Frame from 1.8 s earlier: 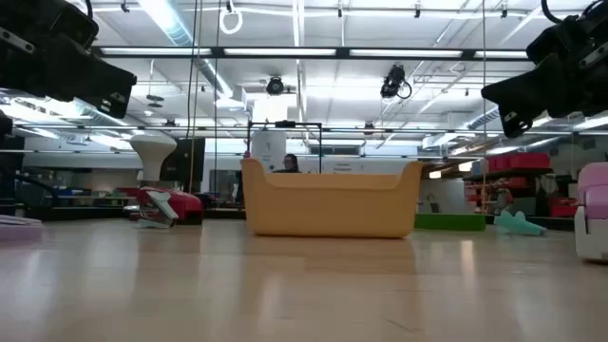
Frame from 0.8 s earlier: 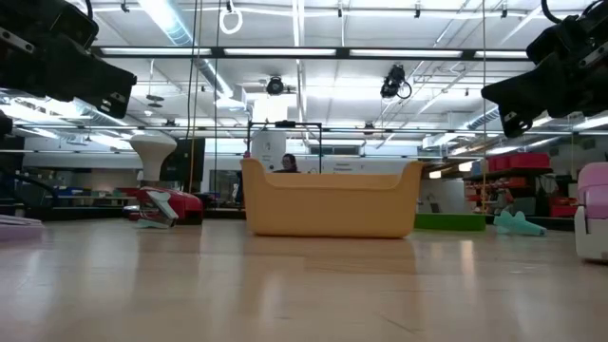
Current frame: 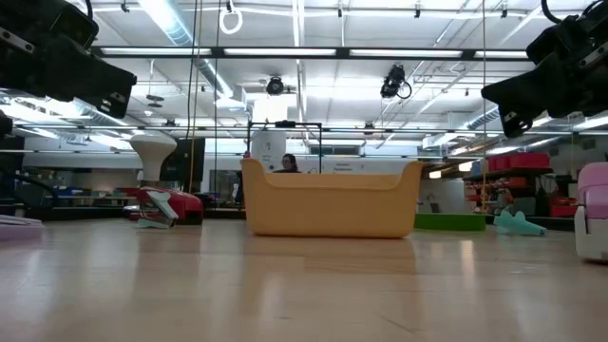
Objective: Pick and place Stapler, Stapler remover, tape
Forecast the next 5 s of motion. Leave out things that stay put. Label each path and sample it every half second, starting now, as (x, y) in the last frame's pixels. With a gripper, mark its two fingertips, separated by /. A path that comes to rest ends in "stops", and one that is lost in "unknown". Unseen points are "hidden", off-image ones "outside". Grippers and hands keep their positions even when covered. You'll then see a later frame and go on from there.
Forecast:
robot's left gripper: (131, 80)/(130, 79) (131, 80)/(130, 80) (131, 80)/(130, 80) (131, 80)/(130, 80) (131, 80)/(130, 80) (131, 80)/(131, 80) (141, 65)/(141, 65) (144, 46)/(144, 46) (144, 6)/(144, 6) outside outside

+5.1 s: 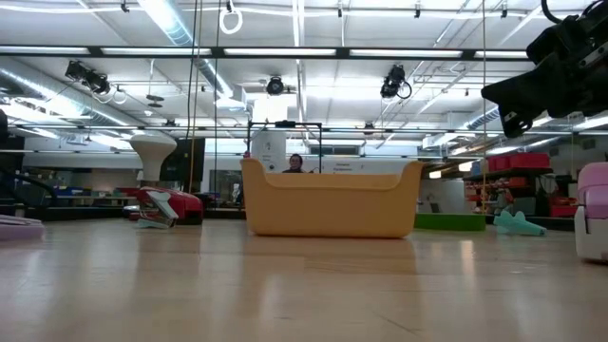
robot's left gripper: outside outside outside (250, 51)/(250, 51) (241, 85)/(241, 85) (226, 98)/(226, 98) (194, 138)/(188, 137) (201, 144)/(179, 143) (182, 177)/(155, 179) (170, 186)/(145, 187) (169, 203)/(142, 205)

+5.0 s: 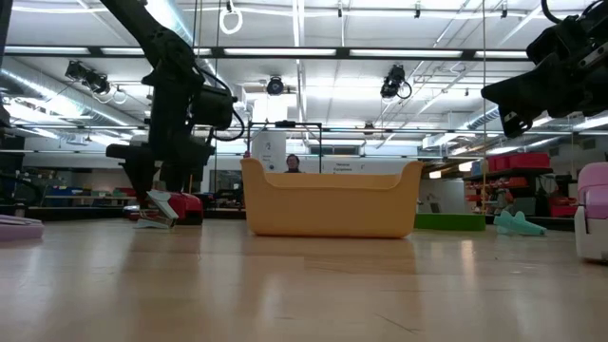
red stapler: (168, 206) (167, 207) (164, 207) (167, 199) (183, 177) (214, 146) (254, 115) (282, 97) (300, 88) (311, 97) (319, 110)
robot's left gripper: (169, 203)/(142, 205) (167, 204)/(145, 205) (163, 204)/(148, 205) (163, 195)/(149, 195) (176, 178)/(163, 177) (219, 138)/(212, 135) (254, 114)/(251, 110) (282, 97)/(282, 88) (296, 78)/(291, 62) (309, 96)/(301, 74) (317, 119)/(308, 96)

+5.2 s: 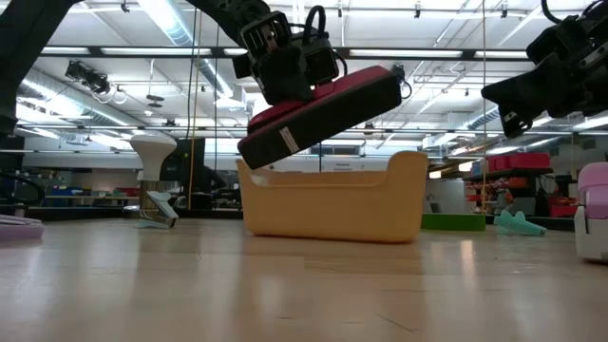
red stapler: (320, 115) (321, 119) (300, 196) stops
orange plastic bin: (334, 202) (333, 202) (319, 202) stops
robot's left gripper: (318, 119)/(309, 96) (320, 118)/(312, 96) (323, 130)/(309, 85) (315, 131)/(304, 91) (291, 132)/(278, 108) (280, 130)/(270, 116) (295, 104)/(287, 96) (322, 107)/(321, 106) (339, 116)/(339, 115) (322, 58)/(322, 58) (271, 52)/(271, 52)

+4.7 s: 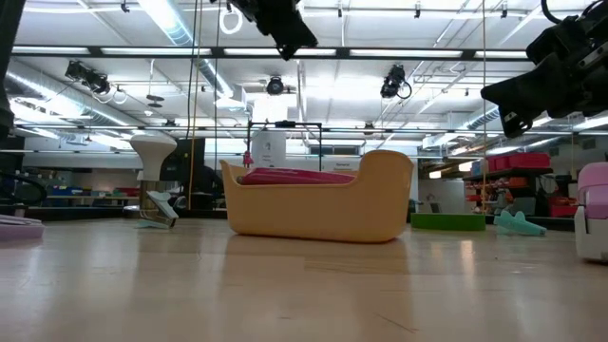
robot's left gripper: (312, 41)/(311, 41) (255, 75)/(255, 75) (215, 124)/(215, 124) (184, 158)/(184, 158) (175, 155)/(175, 155) (142, 169)/(133, 170) (155, 185)/(131, 193) (167, 186)/(151, 193) (179, 180)/(165, 186) (183, 182)/(156, 185) (187, 186)/(161, 183)

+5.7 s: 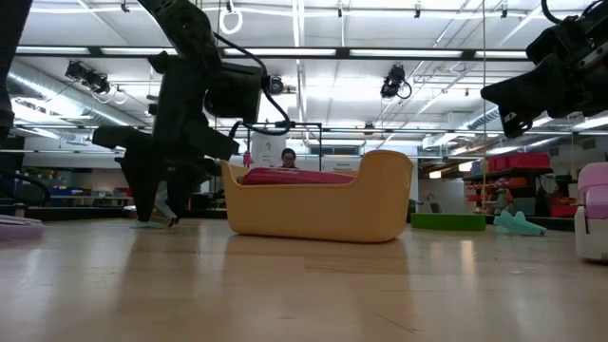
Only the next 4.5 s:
pale blue staple remover: (157, 210) (156, 211) (154, 212) (154, 212) (149, 211) (92, 213) stops
robot's left gripper: (171, 220)/(143, 218) (167, 220)/(149, 219) (167, 220)/(150, 219) (167, 220)/(150, 219) (160, 217)/(144, 216) (185, 193)/(179, 192) (191, 181)/(188, 180) (173, 180)/(172, 177) (129, 163)/(130, 166) (115, 156)/(119, 161)

